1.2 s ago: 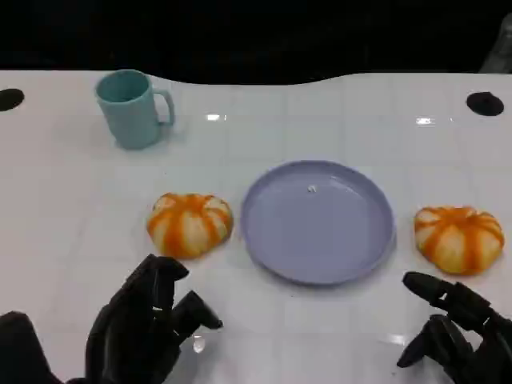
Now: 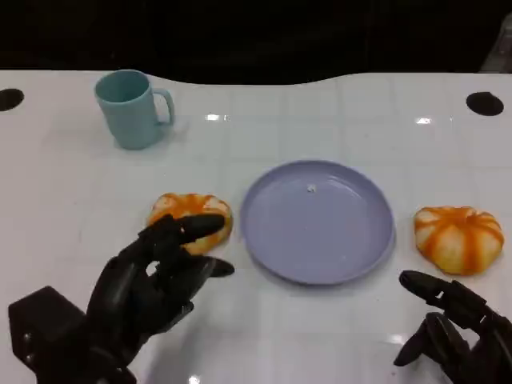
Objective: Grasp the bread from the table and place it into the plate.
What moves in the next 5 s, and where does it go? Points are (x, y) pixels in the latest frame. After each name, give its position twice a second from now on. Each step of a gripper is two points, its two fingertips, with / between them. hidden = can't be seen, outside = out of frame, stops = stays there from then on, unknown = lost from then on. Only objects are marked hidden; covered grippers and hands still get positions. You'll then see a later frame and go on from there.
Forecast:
orange striped bread bun: (190, 226) (190, 226) (190, 226) (192, 225) (193, 225) (196, 213) (208, 169) (237, 155) (273, 173) (309, 190) (317, 212)
left gripper: (234, 270)/(224, 221) (211, 271)/(213, 187) (189, 262)/(213, 162) (188, 252)/(207, 178) (191, 249)/(205, 191) (195, 237)/(202, 188) (211, 196)/(210, 148) (239, 183)/(238, 135) (270, 198)/(276, 153) (302, 213)/(313, 170) (303, 205)/(330, 160)

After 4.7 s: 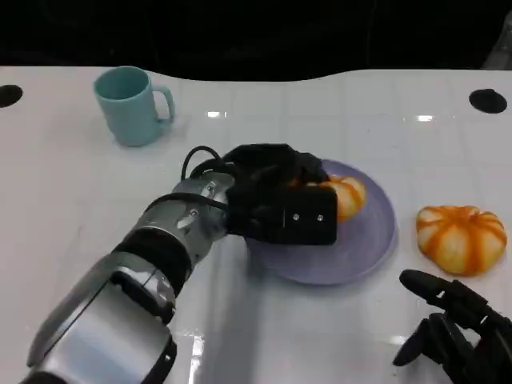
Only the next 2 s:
orange striped bread bun: (323, 197) (313, 222) stops
left gripper: (314, 219)/(328, 177) (296, 196)/(331, 150) (287, 182)/(294, 138) (250, 252)/(234, 203) (221, 309)/(186, 256)

